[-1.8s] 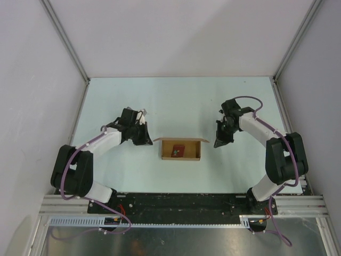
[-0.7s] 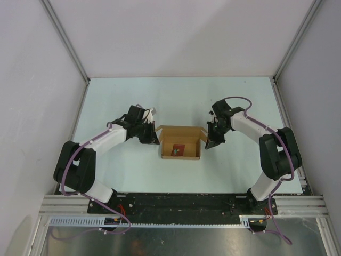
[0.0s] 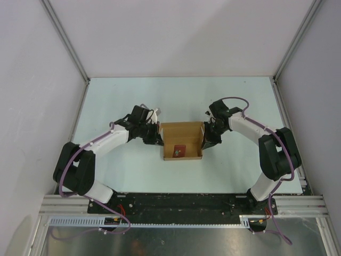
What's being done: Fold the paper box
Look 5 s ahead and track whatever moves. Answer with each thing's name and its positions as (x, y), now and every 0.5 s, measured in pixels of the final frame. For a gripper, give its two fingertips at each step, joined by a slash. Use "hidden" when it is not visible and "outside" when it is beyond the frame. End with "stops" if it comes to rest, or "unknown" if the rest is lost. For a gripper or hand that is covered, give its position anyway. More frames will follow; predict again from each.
robot's left gripper: (163, 145)/(163, 145) (165, 143)/(165, 143) (168, 144)/(168, 144) (167, 141)/(167, 141) (148, 123)/(150, 123) (139, 110)/(149, 107) (142, 116)/(153, 112) (153, 133)/(164, 130) (154, 135)/(165, 132) (150, 134)/(162, 131) (153, 135)/(165, 132)
robot's right gripper: (202, 148)/(202, 148) (198, 148)/(198, 148) (197, 148)/(197, 148) (201, 145)/(201, 145) (217, 136)/(221, 137) (220, 109)/(236, 115) (211, 108)/(225, 115) (197, 121)/(212, 128) (192, 125)/(207, 133) (193, 127)/(208, 135) (190, 125)/(203, 134)

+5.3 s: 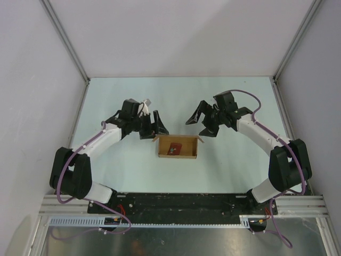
robot's left gripper: (157, 137)/(168, 133) (154, 134)/(166, 130) (147, 135)/(159, 129) (149, 141)/(161, 133) (155, 141)/(167, 134) (158, 142)/(170, 134) (160, 142)/(171, 134) (162, 141)/(171, 135) (162, 145)/(170, 139) (161, 146)/(169, 140) (160, 149)/(168, 144)
robot's right gripper: (187, 123)/(199, 133) (197, 124)/(211, 133) (198, 127)/(212, 136) (191, 130)/(205, 139) (188, 129)/(202, 138) (185, 129)/(198, 138) (183, 130)/(195, 139) (184, 131)/(196, 139) (188, 137)/(199, 142) (193, 138)/(200, 141) (195, 140)/(201, 142)

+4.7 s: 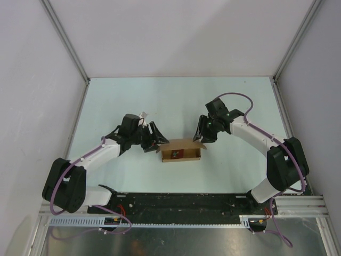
robot's left gripper: (160, 148)/(168, 142) (159, 150)/(167, 145) (158, 153)/(166, 149) (155, 153)/(164, 149) (155, 148)/(165, 146) (155, 146)/(164, 146) (159, 149)/(166, 149) (160, 149)/(166, 149) (160, 152)/(165, 152) (156, 152)/(162, 151) (161, 138)/(168, 139)
robot's right gripper: (194, 140)/(201, 142) (196, 142)/(202, 144) (196, 147)/(204, 149) (196, 149)/(203, 150) (196, 150)/(204, 151) (195, 149)/(203, 150) (194, 151)/(202, 151) (193, 150)/(201, 150) (191, 147)/(198, 146) (194, 144)/(204, 143) (197, 152)/(210, 149)

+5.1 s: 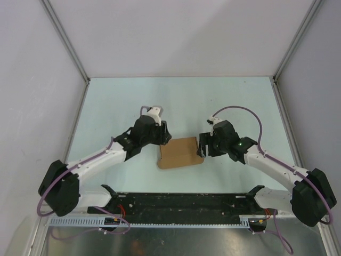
robot's left gripper: (164, 136)/(171, 137) (171, 143)/(177, 146) (171, 144)/(177, 146) (171, 143)/(177, 146) (171, 143)/(177, 146) (171, 143)/(177, 145) (167, 136)/(176, 139) (151, 153)/(164, 155) (152, 155)/(165, 156) (154, 158)/(166, 158) (158, 161)/(167, 161)
robot's right gripper: (198, 153)/(210, 151) (193, 156)/(205, 153) (192, 159)/(203, 157) (191, 159)/(198, 158) (192, 159)/(198, 158) (194, 155)/(204, 154) (194, 145)/(204, 145) (191, 145)/(201, 145) (191, 145)/(199, 146) stops

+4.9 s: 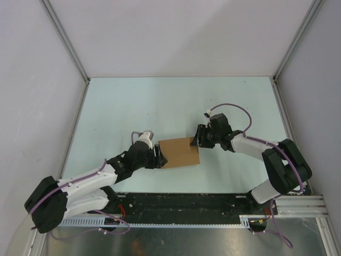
robot's left gripper: (157, 160)/(166, 160) (159, 164)/(168, 164) (161, 164)/(168, 164) (163, 165)/(169, 165) (164, 164)/(168, 164) (160, 162)/(168, 163) (159, 155)/(167, 157) (165, 142)/(174, 145) (173, 137)/(180, 140) (173, 139)/(180, 142) (173, 140)/(180, 143)
robot's right gripper: (191, 144)/(197, 145) (191, 144)/(197, 145) (191, 144)/(197, 145) (191, 144)/(197, 145) (191, 144)/(197, 145) (192, 143)/(199, 144) (197, 143)/(205, 143) (203, 151)/(211, 151) (201, 156)/(205, 156) (202, 158)/(202, 158) (201, 160)/(201, 160)

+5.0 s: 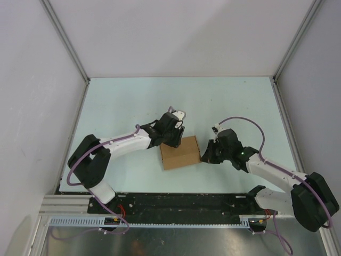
brown cardboard box: (181, 153) (181, 153) (180, 152) (180, 151) (180, 150) (181, 152) (183, 155) (185, 158) stops
robot's left gripper: (173, 140)/(180, 143) (173, 140)/(180, 143) (173, 140)/(180, 143) (174, 140)/(180, 143) (174, 141)/(180, 143) (173, 145)/(179, 147) (175, 155)/(181, 157) (176, 159)/(182, 162) (161, 145)/(164, 146) (165, 151)/(165, 151) (172, 151)/(172, 151)
robot's right gripper: (201, 160)/(201, 160) (199, 160)/(199, 160) (198, 160)/(198, 160) (198, 158)/(198, 158) (196, 155)/(196, 155) (197, 153)/(197, 153) (196, 151)/(196, 151) (198, 150)/(198, 150) (201, 139)/(201, 139) (198, 145)/(198, 145) (194, 145)/(194, 145)

